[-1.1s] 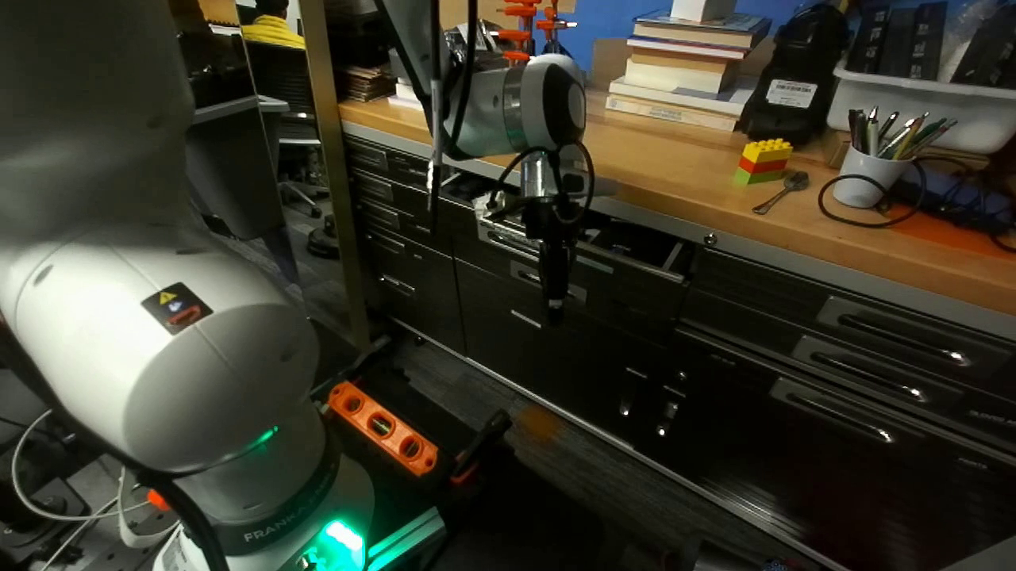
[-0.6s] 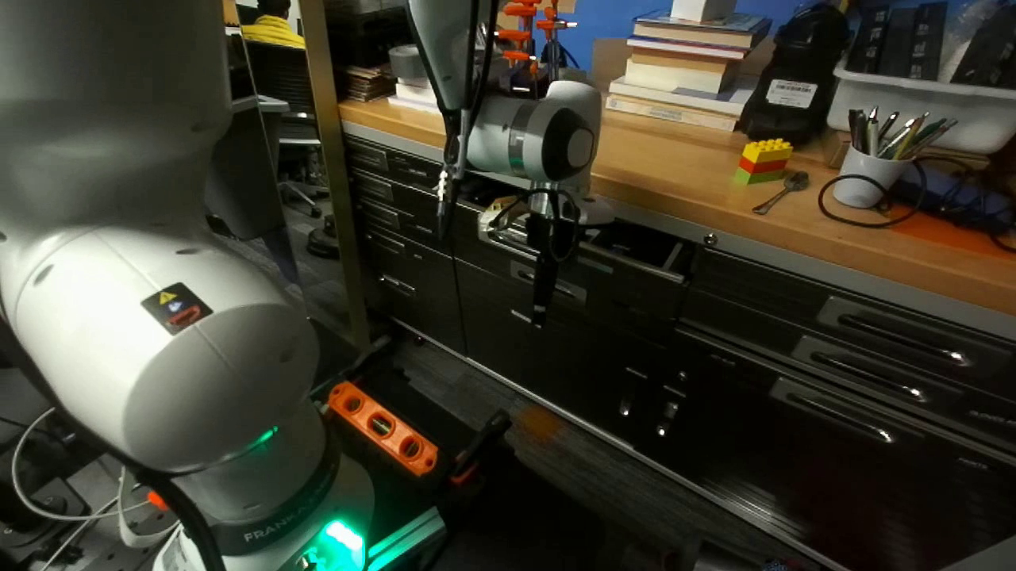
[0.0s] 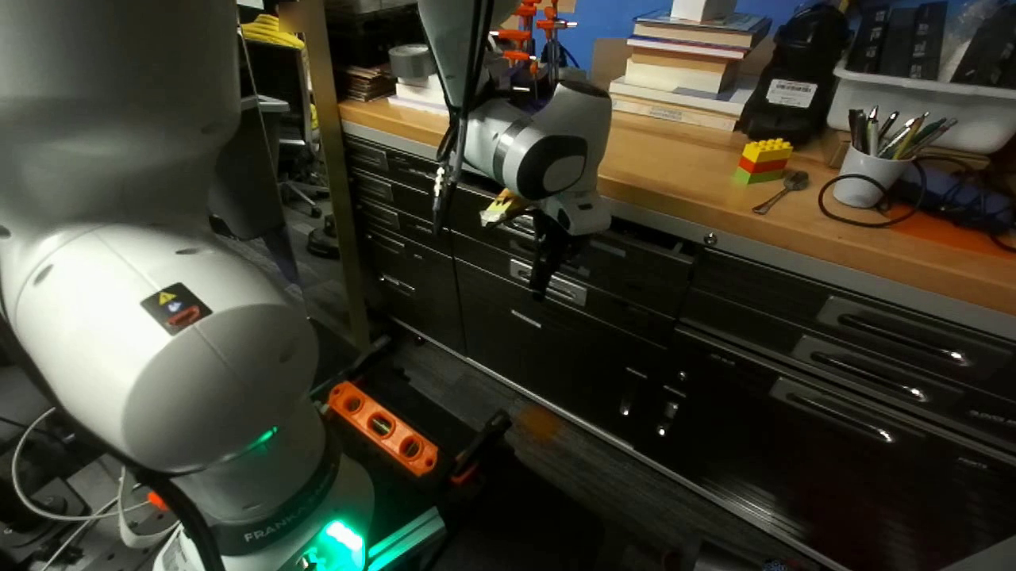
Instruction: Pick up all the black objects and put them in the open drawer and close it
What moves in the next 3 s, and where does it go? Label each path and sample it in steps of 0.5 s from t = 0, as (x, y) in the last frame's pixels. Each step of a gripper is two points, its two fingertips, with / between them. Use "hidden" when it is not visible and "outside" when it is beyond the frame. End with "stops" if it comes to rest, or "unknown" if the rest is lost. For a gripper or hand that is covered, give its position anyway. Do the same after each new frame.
gripper: (538, 299)/(552, 272) (533, 283)/(546, 254) (533, 281)/(544, 250) (549, 299)/(549, 270) (550, 266)/(531, 243) (531, 202)/(490, 183) (517, 159)/(459, 138)

